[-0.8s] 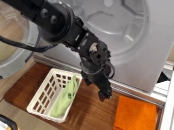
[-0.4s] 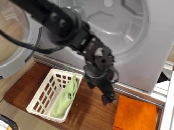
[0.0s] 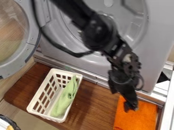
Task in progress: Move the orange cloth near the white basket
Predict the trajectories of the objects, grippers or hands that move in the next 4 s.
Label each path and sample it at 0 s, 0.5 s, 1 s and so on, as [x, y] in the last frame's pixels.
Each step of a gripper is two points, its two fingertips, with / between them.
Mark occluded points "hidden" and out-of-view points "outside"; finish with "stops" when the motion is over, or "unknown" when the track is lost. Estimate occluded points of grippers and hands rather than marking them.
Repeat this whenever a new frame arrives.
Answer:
orange cloth: [135, 116] [135, 116] [133, 116] [127, 117] [111, 117] [94, 117] [76, 115] stops
white plastic basket: [55, 95] [55, 95] [55, 95] [55, 95] [54, 95] [53, 95] [45, 93] stops
light green cloth: [66, 98] [66, 98] [66, 98] [66, 98] [65, 98] [63, 98] [54, 97] stops
black robot gripper: [113, 93]/[126, 111] [128, 103]/[140, 122] [133, 110]/[144, 129] [124, 113]/[135, 129] [107, 113]/[120, 129] [87, 111]/[103, 127] [68, 109]/[85, 121] [72, 102]/[88, 115] [85, 96]/[101, 109]

